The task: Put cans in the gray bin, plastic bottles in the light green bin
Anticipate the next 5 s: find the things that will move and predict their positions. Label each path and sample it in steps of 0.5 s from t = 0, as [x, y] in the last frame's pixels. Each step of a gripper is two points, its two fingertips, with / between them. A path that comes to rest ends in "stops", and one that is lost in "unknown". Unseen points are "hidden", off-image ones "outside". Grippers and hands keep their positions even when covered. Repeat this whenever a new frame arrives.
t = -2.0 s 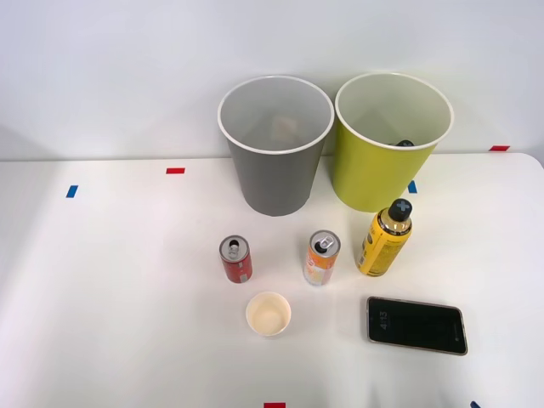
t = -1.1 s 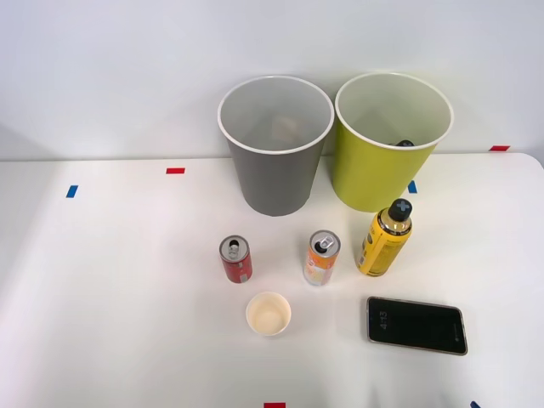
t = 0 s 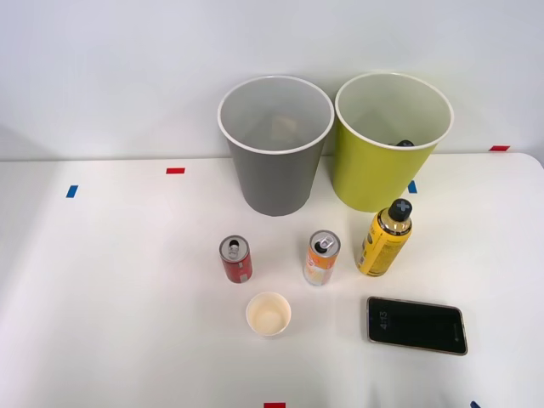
yellow plastic bottle with black cap: [385, 241] [385, 241] [385, 241] [385, 241] [385, 241] [385, 241] [385, 241] [385, 241] [388, 242] [391, 242] [389, 219]
robot's right gripper: outside/[471, 406] outside/[471, 406] outside/[468, 406] [388, 360]/[455, 355] [380, 288]/[440, 285] [371, 256]/[428, 252] [364, 245]/[419, 240] [359, 232]/[413, 225] [367, 223]/[409, 217] [384, 222]/[393, 220] [374, 200]/[383, 198]

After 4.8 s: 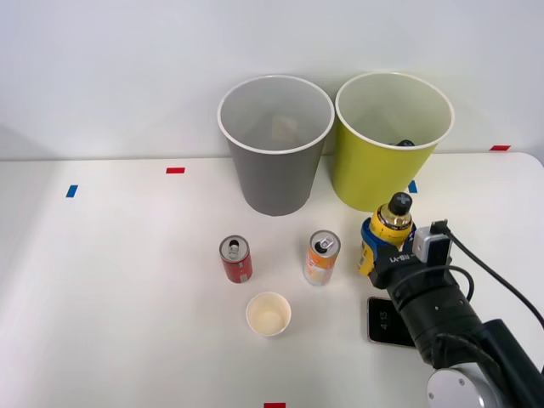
yellow plastic bottle with black cap: [385, 237] [394, 190] [408, 132] [417, 91] [426, 49] [406, 49] [383, 108] [370, 142] [367, 137] stops
green plastic bottle with black cap: [388, 169] [388, 169] hidden hidden [388, 169] [388, 169] [389, 167] [391, 162] [391, 157] [395, 159] [395, 160]
robot's right gripper: [376, 217]/[385, 216] [382, 171]/[392, 169] [392, 113]/[402, 110] [413, 43]/[423, 41] [418, 26]/[428, 24] [397, 24]/[407, 23] [375, 30]/[427, 18] [393, 94]/[455, 71] [455, 176]/[522, 168] [461, 227]/[527, 232] [461, 254]/[528, 267]

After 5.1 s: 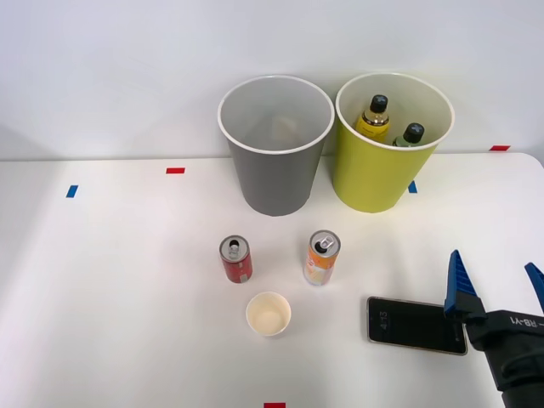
robot's right gripper: [460, 255]/[528, 267] [459, 258]/[526, 271] [466, 317]/[542, 323] [426, 389]/[504, 381] outside/[479, 402] stops

